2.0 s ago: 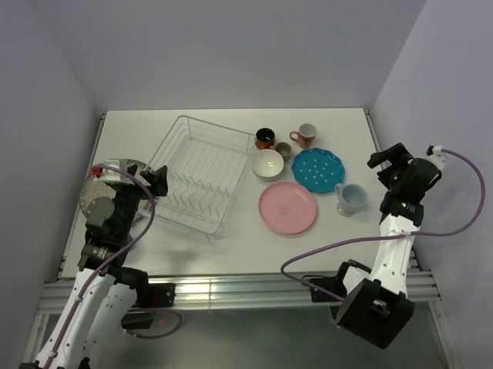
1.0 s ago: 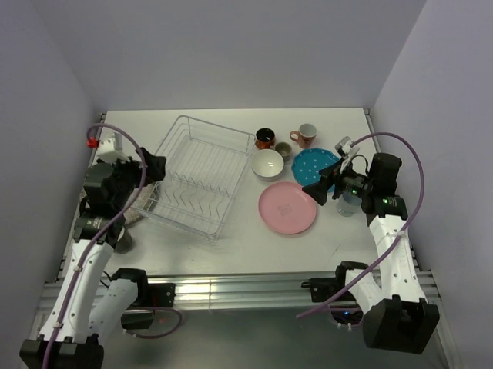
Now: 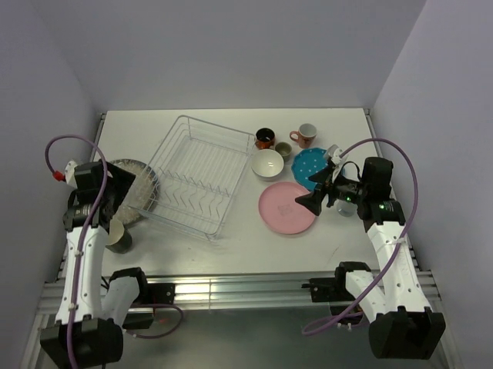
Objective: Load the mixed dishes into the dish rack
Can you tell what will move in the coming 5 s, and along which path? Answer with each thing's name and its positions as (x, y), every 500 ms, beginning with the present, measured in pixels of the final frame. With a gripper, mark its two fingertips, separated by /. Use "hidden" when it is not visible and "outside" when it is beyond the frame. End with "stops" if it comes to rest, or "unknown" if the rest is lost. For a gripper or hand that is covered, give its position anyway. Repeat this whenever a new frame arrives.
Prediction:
black mug: (117, 237) (117, 237) (117, 237) (117, 237) (106, 225) (94, 211) (94, 175) (209, 130) (252, 142) (260, 149) (263, 151)
robot's left gripper: (119, 196)/(131, 175) (109, 198)/(118, 176) (102, 217)/(108, 200) (112, 229)/(116, 217) (119, 229)/(120, 225) (112, 226)/(112, 224) (93, 168)/(94, 166) (236, 136)/(236, 135) (255, 142)/(255, 142) (254, 145)/(254, 145) (259, 151)/(259, 151)
robot's right gripper: (295, 198)/(308, 178) (295, 198)/(308, 179) (294, 199)/(306, 179) (292, 201)/(304, 180) (292, 200)/(304, 180) (292, 200)/(304, 181) (290, 203)/(301, 182) (286, 190)/(296, 173) (286, 162)/(291, 152) (271, 157)/(276, 148) (264, 155)/(270, 145)

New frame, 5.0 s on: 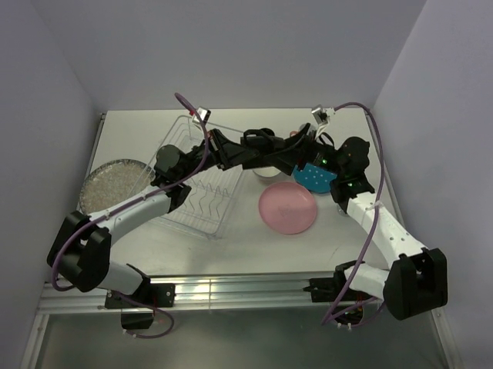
black mug: (263, 151) (262, 155) (261, 157) (260, 162) (264, 167) (261, 166) (231, 149) (220, 154) (221, 160) stops
robot's left gripper: (259, 152)/(259, 152) (259, 157)/(259, 157) (259, 159)/(259, 159) (257, 157)/(256, 160) (234, 153)/(242, 157) (213, 160)/(229, 174) (168, 176)/(189, 187) (160, 189)/(182, 199) stops
robot's right gripper: (264, 155)/(270, 145) (263, 160)/(263, 148) (264, 164)/(263, 150) (262, 170)/(261, 156) (266, 174)/(268, 161) (263, 174)/(272, 160) (228, 153)/(239, 134) (218, 162)/(225, 142) (223, 171)/(225, 150) stops

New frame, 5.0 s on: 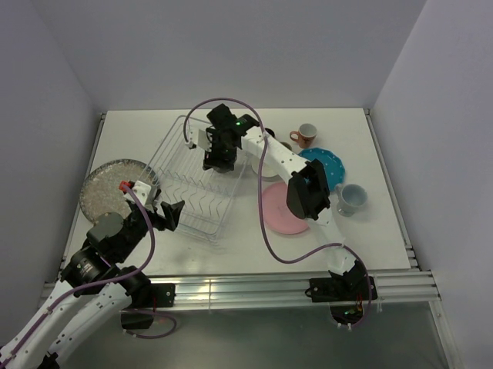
robot's right gripper: (223, 170)/(224, 149) (221, 170)/(222, 146) (219, 167)/(221, 147) (220, 171)/(221, 149) (225, 170)/(227, 148) (233, 170)/(236, 151) (234, 168)/(237, 149) (231, 167)/(229, 146) (237, 168)/(229, 148) stops

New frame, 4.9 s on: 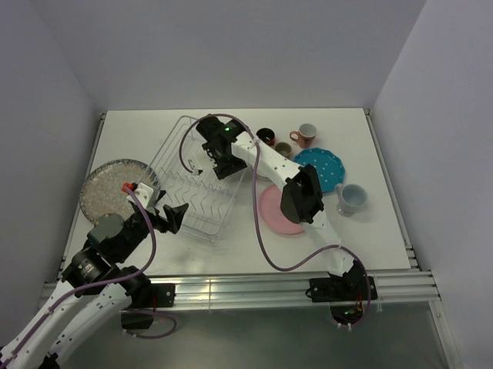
black mug: (229, 161) (226, 160) (224, 160) (223, 159) (226, 158) (232, 155) (235, 154) stops
robot's left gripper: (166, 191)/(188, 203) (166, 191)/(188, 203) (165, 191)/(187, 203) (165, 191)/(187, 203) (167, 191)/(189, 204) (179, 191)/(199, 204) (203, 154)/(218, 160) (216, 160)/(225, 166) (225, 158)/(235, 166) (223, 157)/(234, 164) (221, 161)/(232, 168)
robot's right gripper: (240, 167)/(230, 148) (236, 164)/(226, 144) (234, 163)/(223, 144) (232, 163)/(222, 144) (229, 167)/(220, 145) (228, 163)/(223, 139) (274, 149)/(284, 136) (293, 162)/(301, 153) stops

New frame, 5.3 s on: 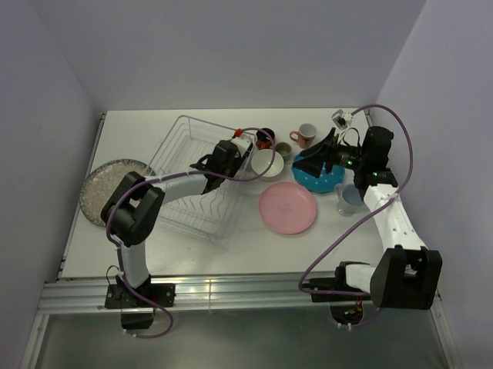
black mug: (236, 152) (232, 150) (224, 148) (203, 139) (191, 136) stops
robot's left gripper: (221, 160)/(231, 166) (222, 160)/(226, 162) (219, 157)/(222, 159) (205, 151)/(209, 152) (186, 146)/(190, 146) (183, 144)/(193, 144) (179, 140)/(195, 140) (163, 127)/(187, 128) (109, 186)/(121, 164) (118, 226)/(117, 202) (126, 219)/(129, 198)
robot's right gripper: (293, 163)/(300, 153) (294, 163)/(300, 153) (294, 163)/(300, 154) (294, 164)/(300, 154) (294, 164)/(300, 154) (294, 164)/(300, 154) (294, 165)/(300, 155) (294, 170)/(300, 159) stops

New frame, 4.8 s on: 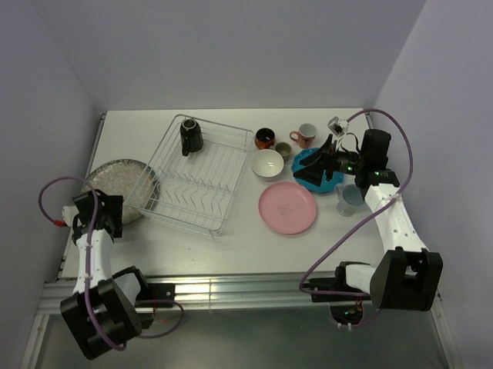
large speckled grey plate: (119, 193) (119, 193) (119, 193) (119, 193) (119, 193) (119, 192) (123, 185) (123, 183) (119, 180) (116, 177) (116, 176)
robot's left gripper: (120, 224)/(121, 201) (132, 214)/(136, 196) (136, 219)/(141, 200) (128, 221)/(128, 203) (120, 227)/(122, 206) (126, 236)/(128, 218) (126, 214)/(126, 213) (116, 212)/(116, 211) (110, 205)/(110, 205) (106, 199)/(106, 199) (107, 198)/(107, 197)
robot's right gripper: (294, 173)/(300, 162) (294, 173)/(300, 162) (294, 173)/(299, 162) (294, 173)/(299, 162) (294, 174)/(299, 163) (293, 174)/(299, 163) (293, 175)/(299, 164) (287, 181)/(291, 167) (248, 194)/(246, 172) (244, 204)/(242, 183) (205, 198)/(202, 176)

